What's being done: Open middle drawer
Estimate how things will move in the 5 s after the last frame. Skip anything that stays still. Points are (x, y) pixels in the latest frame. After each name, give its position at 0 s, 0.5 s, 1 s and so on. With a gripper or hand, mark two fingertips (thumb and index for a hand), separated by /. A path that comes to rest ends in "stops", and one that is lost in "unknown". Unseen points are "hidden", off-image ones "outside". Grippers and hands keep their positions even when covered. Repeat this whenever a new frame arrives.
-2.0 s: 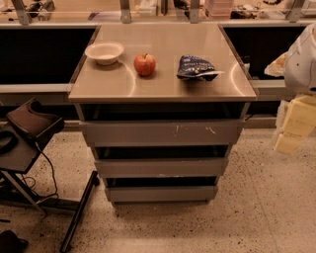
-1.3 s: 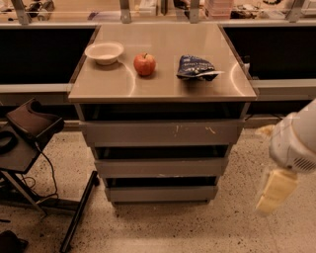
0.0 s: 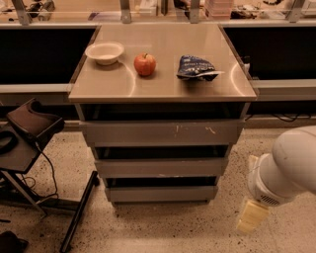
robot gripper: (250, 156)/(239, 232) (235, 158)/(219, 228) (220, 159)/(200, 224) (220, 143)/(193, 204) (222, 137)/(189, 194) (220, 137)/(185, 190) (217, 140)/(182, 192) (214, 144)/(179, 195) (211, 149)/(176, 198) (208, 149)/(175, 196) (206, 148)/(175, 194)

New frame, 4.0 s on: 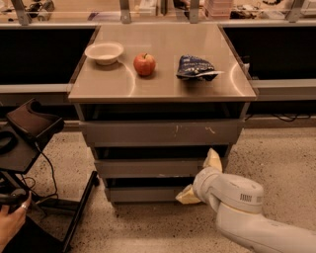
robot gripper: (211, 149)/(176, 198) (208, 149)/(175, 196) (206, 148)/(175, 194) (204, 148)/(174, 192) (202, 147)/(175, 191) (205, 142)/(179, 183) (207, 142)/(181, 183) (206, 144)/(178, 185) (204, 145)/(178, 186) (203, 145)/(177, 185) (207, 145)/(181, 180)
human hand: (6, 206)/(30, 193) outside outside outside (8, 203)/(33, 201) (22, 213)/(42, 216) outside outside outside (1, 222)/(19, 213) (2, 211)/(24, 206)

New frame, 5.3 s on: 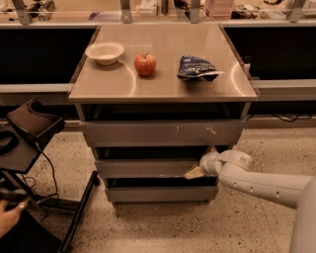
gray drawer: (162, 162) (162, 162) (162, 162) (162, 162) (162, 162) (162, 164) (162, 167) (162, 168) (162, 168) (162, 170) (162, 171)
robot gripper: (211, 145)/(184, 176) (215, 145)/(188, 176) (213, 147)/(190, 175) (209, 150)/(190, 172) (204, 152)/(191, 169) (203, 156)/(191, 171) (201, 162)/(193, 176) (201, 164)/(192, 178) (201, 165)/(193, 178) (202, 168)/(193, 182) (202, 170)/(193, 184)
human hand: (4, 200)/(28, 199) outside outside outside (1, 210)/(17, 197) outside (1, 177)/(23, 180) outside outside (1, 203)/(16, 196) outside

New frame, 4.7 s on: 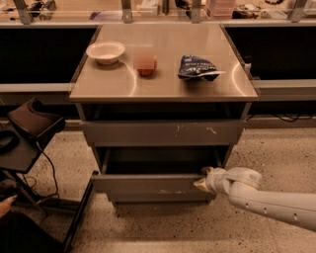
gray drawer: (162, 171) (162, 171) (162, 172) (162, 173) (162, 174) (162, 175) (162, 175) (162, 176) stops
robot gripper: (202, 169)/(194, 183) (202, 170)/(193, 184) (201, 171)/(193, 185) (201, 173)/(193, 187) (202, 176)/(195, 190) (202, 177)/(195, 191) (202, 179)/(195, 192) (202, 180)/(196, 194) (203, 182)/(196, 196) (203, 184)/(196, 198) (204, 185)/(197, 200)

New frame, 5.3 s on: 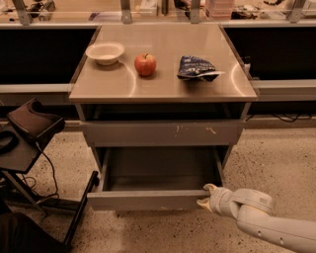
robot gripper: (204, 187)/(197, 201) (204, 188)/(197, 202) (204, 188)/(197, 204) (204, 189)/(197, 204) (205, 191)/(197, 207) (205, 191)/(198, 207) (205, 193)/(198, 209) (206, 194)/(198, 210) (207, 195)/(198, 211) (207, 196)/(198, 212) (207, 197)/(198, 214)

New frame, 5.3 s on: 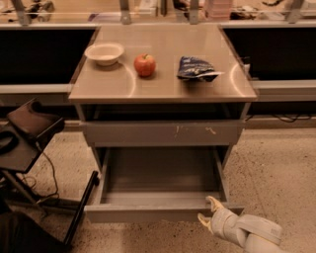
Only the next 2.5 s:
robot gripper: (206, 198)/(198, 215) (207, 199)/(198, 216) (206, 200)/(197, 217) (206, 200)/(196, 220) (206, 200)/(194, 226) (206, 200)/(192, 232)

